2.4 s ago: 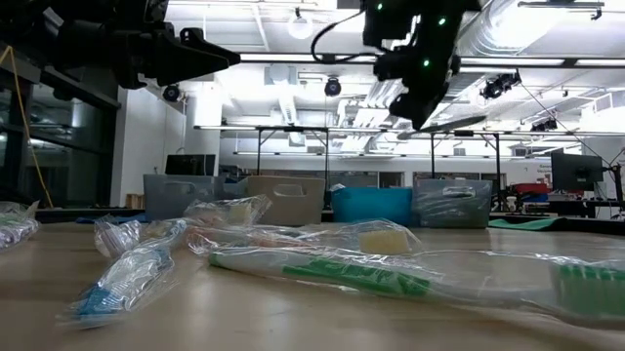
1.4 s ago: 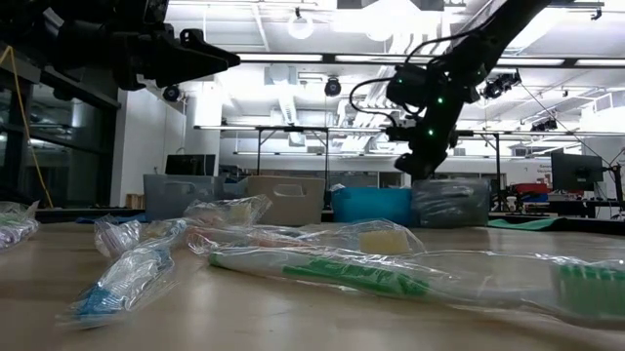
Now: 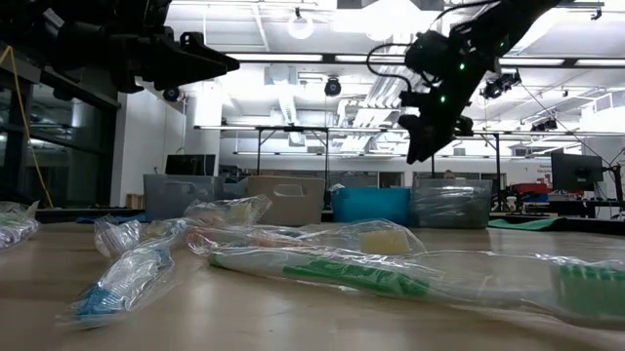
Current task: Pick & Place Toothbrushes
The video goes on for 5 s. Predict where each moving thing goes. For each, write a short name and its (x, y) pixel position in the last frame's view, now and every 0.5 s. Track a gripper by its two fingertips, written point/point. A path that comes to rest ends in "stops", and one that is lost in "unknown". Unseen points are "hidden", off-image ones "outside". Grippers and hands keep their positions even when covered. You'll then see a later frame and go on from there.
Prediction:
robot's left gripper: (237, 64)/(225, 69) (237, 68)/(225, 73) (237, 69)/(226, 74) (237, 72)/(225, 78) (237, 74)/(226, 80) (236, 77)/(225, 83) stops
robot's right gripper: (409, 164)/(419, 162) (389, 149)/(398, 151) (366, 118)/(374, 125) (365, 99)/(370, 114) (365, 144)/(369, 154) (355, 140)/(361, 152) (352, 165)/(358, 174) (365, 164)/(369, 175) (375, 200)/(378, 204) (385, 241)/(388, 239) (392, 256)/(392, 255)

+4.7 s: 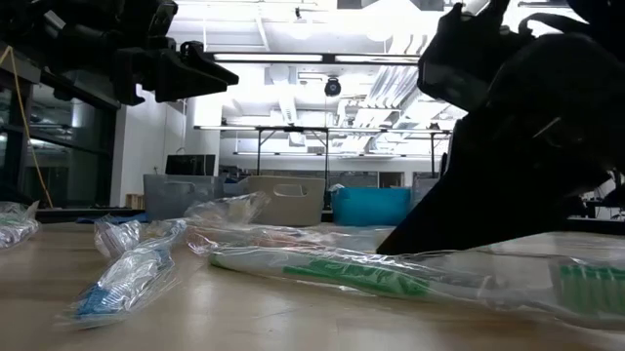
wrapped orange toothbrush: (305, 240) (293, 236) (291, 202) (291, 147) (292, 131) (287, 134) (281, 143) (272, 146) (260, 132) (251, 123) (250, 125)
robot's left gripper: (236, 79)/(225, 86) (236, 79)/(226, 86) (236, 79)/(226, 86) (236, 79)/(226, 85) (236, 78)/(225, 84) (235, 89)/(224, 98) (239, 91)/(227, 113) (240, 97)/(227, 121) (235, 109)/(220, 134) (229, 120)/(226, 126) (225, 127)/(224, 129)
robot's right gripper: (392, 258)/(395, 255) (391, 252)/(391, 251) (387, 204)/(388, 205) (357, 136)/(357, 136) (328, 135)/(329, 135) (323, 134)/(325, 135) (308, 140)/(309, 141) (304, 145)/(305, 145) (282, 120)/(283, 121) (280, 117)/(281, 118) (280, 107)/(288, 118)

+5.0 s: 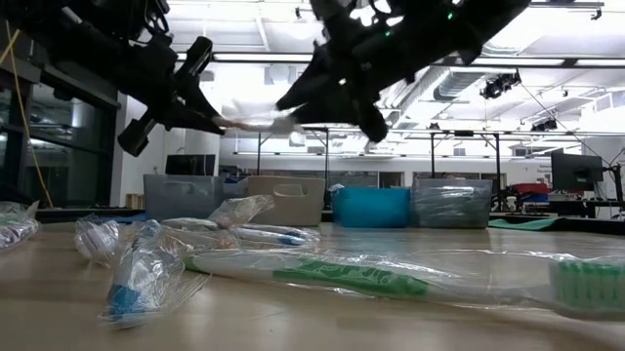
wrapped orange toothbrush: (250, 125) (251, 131) (240, 130) (223, 137) (210, 142) (207, 160) (206, 176) hidden hidden hidden hidden
robot's left gripper: (225, 127)/(224, 129) (218, 130)/(217, 132) (209, 113)/(208, 115) (200, 138)/(199, 139) (202, 129)/(200, 129) (195, 151)/(194, 151) (197, 163)/(193, 163) (195, 162)/(182, 161) (207, 151)/(196, 152) (206, 137)/(196, 136) (190, 134)/(176, 128)
robot's right gripper: (280, 107)/(288, 118) (341, 65)/(350, 84) (372, 93)/(378, 102) (396, 126)/(400, 125) (408, 124)/(413, 123) (408, 123)/(413, 122) (408, 123)/(413, 122) (408, 123)/(413, 123) (408, 123)/(413, 123) (408, 123)/(413, 124) (423, 129)/(427, 129)

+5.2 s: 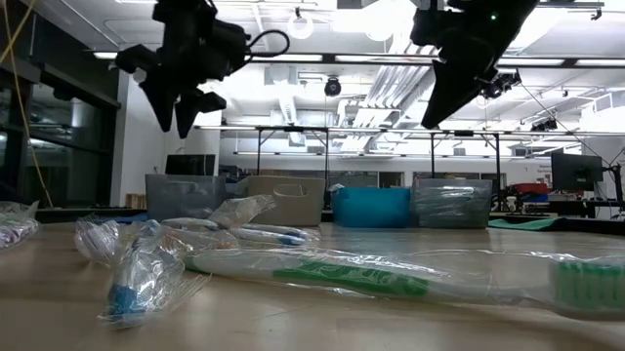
wrapped yellow-bristled toothbrush: (219, 217) (219, 217) (219, 217) (221, 217) (222, 217) (220, 208) (218, 185) (216, 162) (218, 157) (221, 162) (231, 127)
robot's left gripper: (181, 137)/(166, 132) (206, 162)/(185, 164) (227, 177)/(202, 182) (232, 204)/(206, 210) (232, 221)/(209, 226) (209, 226)/(206, 226) (201, 191)/(200, 191) (207, 157)/(206, 157) (203, 152)/(203, 152) (200, 154)/(200, 154) (212, 121)/(212, 121)

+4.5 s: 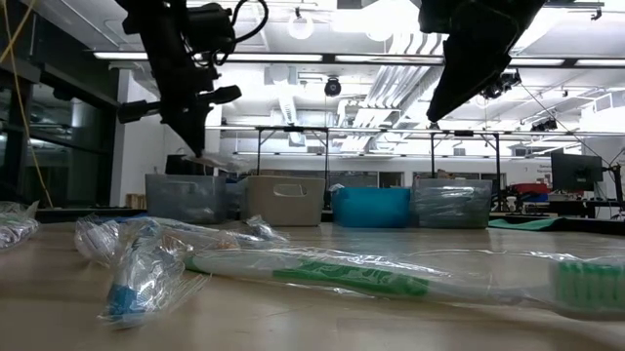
wrapped yellow-bristled toothbrush: (221, 162) (231, 127) (214, 137) (211, 169) (208, 176) (204, 184) hidden hidden hidden hidden hidden
robot's left gripper: (200, 154)/(200, 154) (212, 121)/(212, 121) (199, 129)/(199, 129) (196, 155)/(196, 155) (192, 172)/(192, 172) (197, 173)/(197, 173) (201, 172)/(194, 173) (215, 148)/(205, 151) (238, 133)/(226, 137) (263, 152)/(235, 160) (268, 202)/(238, 208)
robot's right gripper: (431, 117)/(432, 120) (430, 116)/(431, 119) (428, 115)/(429, 118) (423, 111)/(425, 115) (422, 111)/(424, 115) (422, 111)/(424, 115) (422, 110)/(423, 114) (414, 104)/(417, 110) (418, 107)/(421, 112) (440, 93)/(442, 99) (449, 86)/(449, 93)

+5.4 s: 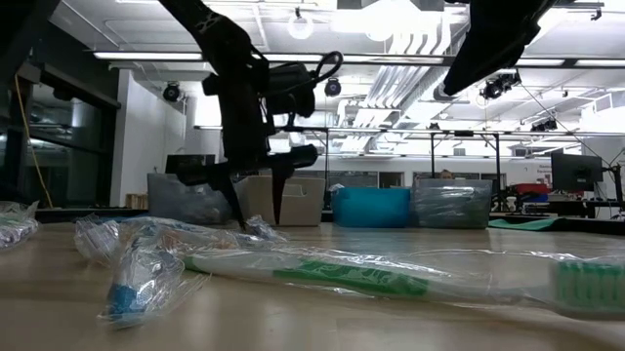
wrapped dark blue toothbrush: (262, 232) (258, 233) (255, 234) (256, 207) (282, 161) (322, 105) (362, 49) stops
robot's left gripper: (270, 225)/(240, 231) (260, 230)/(239, 234) (240, 233)/(238, 234) (243, 210)/(243, 210) (254, 180)/(254, 180) (313, 133)/(313, 133) (354, 81)/(354, 81) (357, 75)/(357, 75) stops
robot's right gripper: (448, 86)/(448, 93) (448, 86)/(448, 93) (448, 86)/(448, 93) (449, 85)/(448, 92) (447, 95)/(447, 98) (450, 104)/(451, 106) (433, 81)/(437, 83) (405, 64)/(407, 69) (401, 54)/(404, 58) (399, 45)/(400, 47) (382, 10)/(380, 16)

